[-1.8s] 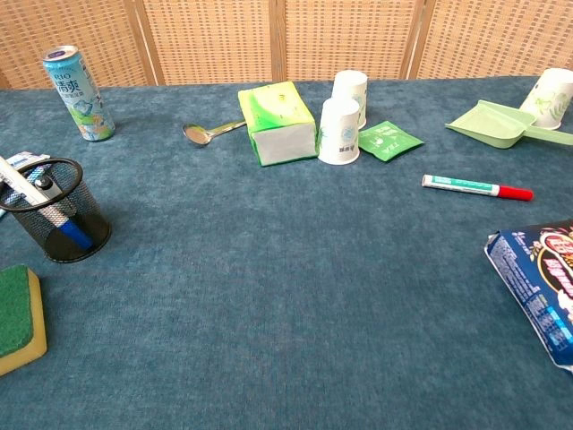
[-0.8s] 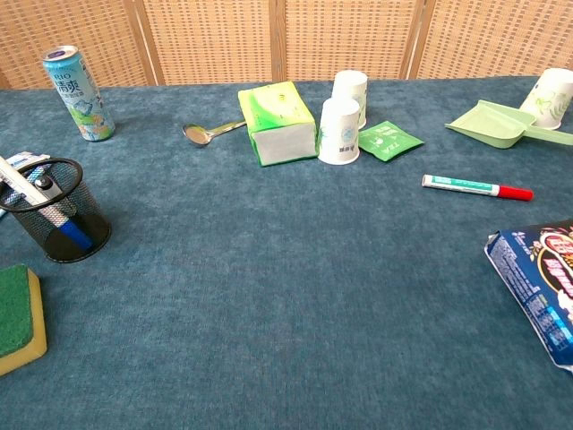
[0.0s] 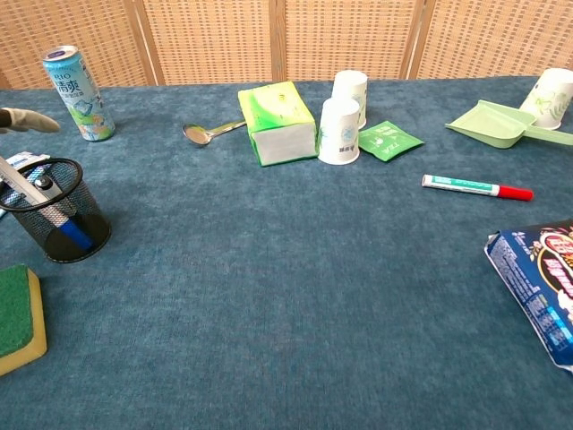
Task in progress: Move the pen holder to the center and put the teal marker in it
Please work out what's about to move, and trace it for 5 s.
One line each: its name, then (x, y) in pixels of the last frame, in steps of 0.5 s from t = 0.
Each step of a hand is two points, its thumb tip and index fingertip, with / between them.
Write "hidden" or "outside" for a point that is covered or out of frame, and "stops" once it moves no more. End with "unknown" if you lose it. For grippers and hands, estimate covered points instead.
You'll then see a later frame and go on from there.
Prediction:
black mesh pen holder: (56, 211) (56, 211) (93, 178) (147, 137) (253, 133) (293, 145) (288, 168) (287, 171) stops
left robot hand: (0, 218)/(59, 128) (40, 229)/(102, 141) (89, 193)/(139, 113) (154, 150)/(192, 77) (268, 145)/(298, 81) (313, 158)/(332, 97) (308, 167)/(329, 98) (236, 120)/(266, 37) (193, 91)/(229, 0) outside outside

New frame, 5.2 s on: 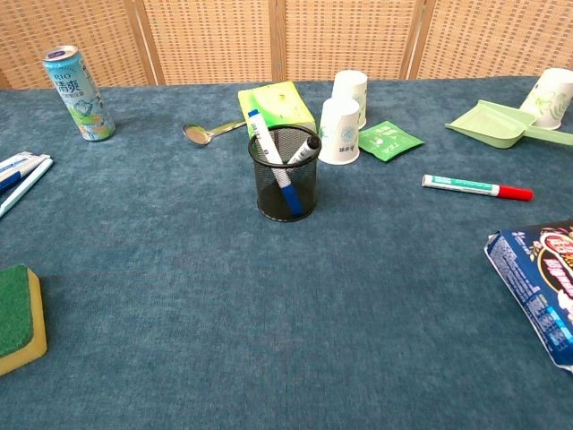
teal marker with red cap: (477, 187) (477, 187) (477, 187) (477, 187) (477, 187) (477, 187) (478, 188) (481, 189) (486, 178) (487, 135) (454, 85)
right robot hand: outside (517, 162)/(510, 121) (482, 172)/(478, 140) (468, 180)/(466, 155) (471, 187)/(470, 164) (471, 195)/(472, 174) (474, 197)/(479, 180) (477, 197)/(487, 184) (483, 187)/(493, 173) (485, 147)/(495, 129) (454, 100)/(464, 79)

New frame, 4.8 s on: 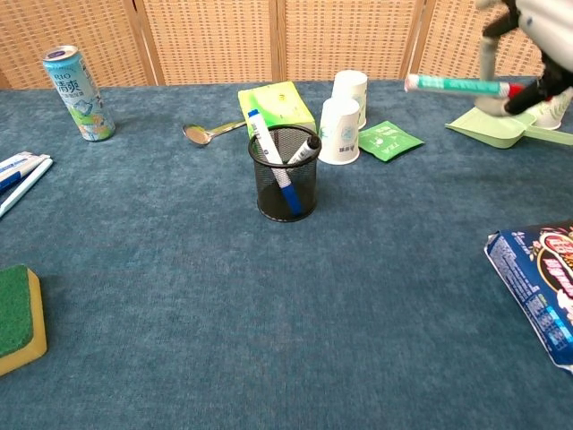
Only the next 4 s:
teal marker with red cap: (478, 88) (417, 81) (358, 91) (344, 95) (340, 109) (311, 140) (290, 149) (285, 148) (285, 148)
right robot hand: (476, 103)/(487, 82) (421, 95)/(430, 74) (365, 104)/(370, 80) (344, 107)/(344, 84) (342, 116)/(336, 91) (334, 110)/(324, 40) (366, 65)/(352, 5) (463, 24)/(466, 0) outside

